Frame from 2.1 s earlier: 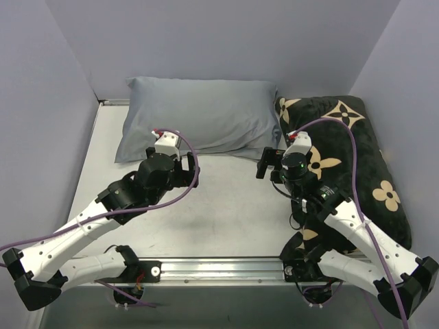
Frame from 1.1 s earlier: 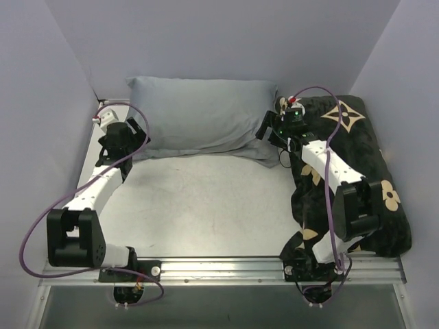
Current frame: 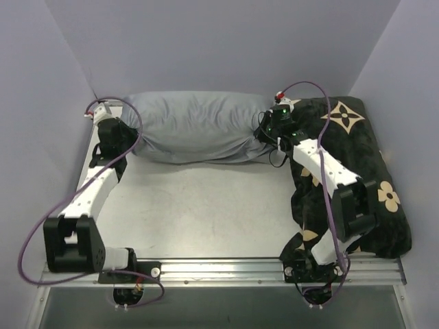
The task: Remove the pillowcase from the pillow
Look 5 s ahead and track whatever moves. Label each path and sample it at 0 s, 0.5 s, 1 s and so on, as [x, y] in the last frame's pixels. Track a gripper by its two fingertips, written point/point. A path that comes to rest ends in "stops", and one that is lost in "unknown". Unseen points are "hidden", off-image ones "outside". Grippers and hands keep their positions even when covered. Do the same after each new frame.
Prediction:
grey pillowcase: [199, 127] [193, 162] [191, 168] [182, 171] [172, 174] stops
robot's left gripper: [135, 129]/[135, 129] [104, 120]/[104, 120] [135, 120]/[137, 119] [132, 110]/[155, 102] [153, 134]/[178, 131] [187, 161]/[200, 163] [178, 148]/[178, 148] [182, 144]/[182, 144] [197, 156]/[203, 156] [206, 167]/[224, 172] [210, 172]/[231, 180]
robot's right gripper: [255, 132]/[256, 132] [256, 143]/[257, 143] [237, 123]/[239, 124] [229, 126]/[237, 132] [226, 146]/[239, 156] [231, 132]/[247, 143] [252, 123]/[271, 133] [253, 176]/[272, 184] [243, 169]/[250, 173] [245, 170]/[259, 177] [242, 172]/[247, 175]

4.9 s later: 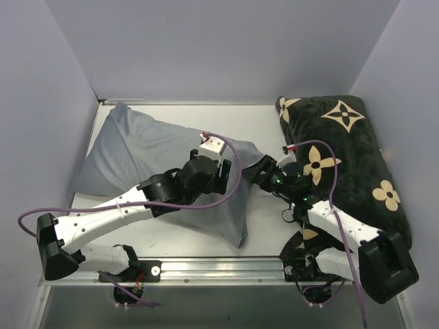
grey pillowcase: [172, 174] [168, 175] [163, 176] [162, 176] [161, 176] [160, 176] [161, 175] stops
robot's left gripper: [209, 170]/[228, 178] [221, 177]/[245, 188] [221, 178]/[245, 187] [223, 181]/[223, 181] [215, 179]/[216, 179] [211, 177]/[217, 178] [208, 175]/[214, 176] [202, 179]/[202, 179] [204, 183]/[204, 183] stops
robot's right gripper: [240, 173]/[250, 178] [240, 162]/[240, 162] [234, 163]/[234, 163] [235, 164]/[239, 166] [242, 174]/[253, 177] [225, 190]/[239, 191] [238, 191]/[238, 191] [260, 210]/[260, 210] [258, 198]/[266, 200] [227, 193]/[242, 196] [221, 197]/[237, 199]

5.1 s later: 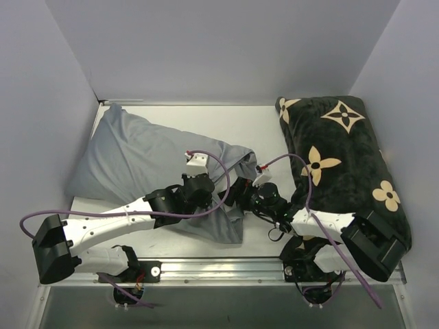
grey pillowcase: [163, 173] [162, 170] [162, 166] [163, 164] [164, 163] [169, 162] [173, 156] [176, 150] [182, 145] [189, 142] [184, 141]
white pillow: [164, 173] [163, 170] [164, 166] [164, 164] [166, 164] [172, 162] [175, 158] [178, 153] [183, 148] [188, 144] [182, 141]
robot's left gripper: [207, 186]/[207, 186] [207, 174]/[230, 180] [205, 185]/[230, 191] [211, 210]/[230, 213] [222, 224]/[222, 224] [226, 228]/[226, 228] [228, 230]/[228, 230] [215, 218]/[215, 218] [183, 190]/[183, 190] [167, 199]/[185, 193] [165, 195]/[182, 192]
robot's right gripper: [219, 196]/[234, 198] [223, 179]/[224, 179] [222, 170]/[222, 170] [218, 167]/[219, 167] [221, 163]/[222, 163] [230, 162]/[232, 162] [232, 160]/[233, 160] [234, 154]/[235, 154] [222, 178]/[223, 178] [210, 177]/[211, 177] [201, 163]/[202, 163]

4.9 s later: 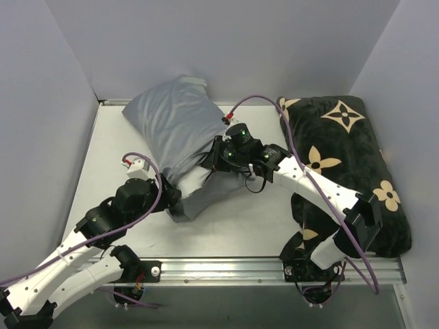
grey pillowcase: [184, 142] [183, 140] [183, 139] [187, 142] [187, 142] [183, 137] [180, 136] stops
robot's left gripper: [166, 195]/[181, 192] [171, 197]/[185, 195] [184, 211]/[200, 211] [162, 195]/[168, 192] [168, 176]/[169, 176] [147, 167]/[168, 161] [153, 187]/[170, 178] [177, 192]/[195, 185] [178, 182]/[194, 171] [176, 175]/[192, 163] [188, 167]/[189, 166]
robot's right gripper: [203, 165]/[204, 165] [200, 161]/[201, 161] [198, 156]/[199, 156] [216, 171]/[217, 171] [211, 184]/[212, 184] [201, 163]/[202, 163] [198, 158]/[199, 159] [197, 159]/[198, 159] [197, 159]/[198, 159] [196, 164]/[197, 164] [196, 165]/[196, 165]

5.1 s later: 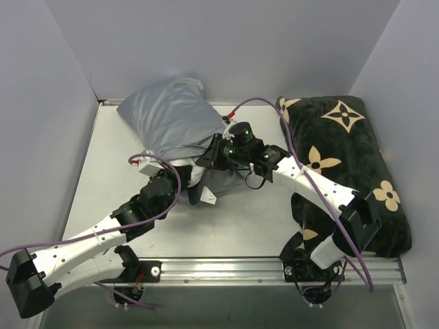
grey pillowcase: [179, 134] [182, 137] [182, 137] [183, 138] [184, 140] [183, 138] [183, 137] [183, 136] [178, 138] [168, 143] [163, 150]
white pillow: [179, 135] [182, 138] [182, 138] [183, 139] [185, 142] [185, 141] [185, 140] [187, 140] [185, 144] [178, 154] [174, 161]
robot's left gripper: [189, 166]/[189, 166] [193, 169]/[194, 168] [193, 169]/[193, 169] [189, 169]/[190, 169] [183, 169]/[184, 169] [183, 165]/[183, 165] [188, 160]/[188, 159] [188, 152]/[188, 152] [188, 161]/[188, 161] [191, 206]/[191, 205] [203, 223]/[203, 223]
robot's right gripper: [196, 165]/[197, 165] [208, 167]/[224, 168] [226, 169]/[247, 168] [257, 172]/[258, 172] [268, 171]/[268, 171] [252, 171]/[267, 176] [239, 186]/[256, 189] [255, 194]/[256, 194] [234, 170]/[236, 171] [228, 146]/[237, 150] [231, 142]/[248, 145]

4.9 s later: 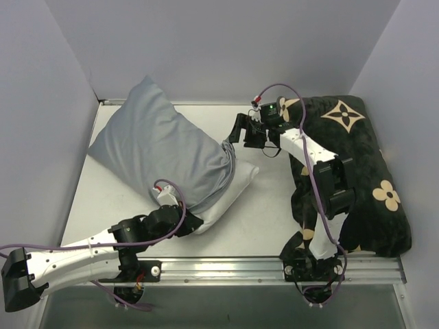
grey pillowcase: [162, 149] [169, 152] [168, 152] [162, 147] [166, 145] [178, 150] [180, 149] [180, 149] [179, 148] [176, 146] [179, 141]
white pillow: [174, 161] [175, 160] [174, 160] [179, 162] [185, 162] [191, 163] [191, 160] [191, 160] [190, 158] [188, 155] [191, 145]
robot's left gripper: [202, 223]/[203, 223] [204, 223]/[204, 223] [206, 224]/[206, 224] [210, 226]/[211, 226] [219, 222]/[220, 222] [228, 216]/[229, 216] [235, 206]/[236, 206] [238, 204]/[239, 204] [236, 206]/[237, 206] [228, 198]/[244, 202] [204, 173]/[223, 179]
robot's right gripper: [228, 140]/[243, 144] [237, 145]/[255, 147] [220, 190]/[238, 188] [209, 154]/[209, 154] [200, 147]/[206, 148] [235, 129]/[255, 135] [250, 188]/[270, 194] [242, 187]/[255, 198] [229, 194]/[247, 200] [235, 183]/[236, 183] [241, 152]/[242, 152]

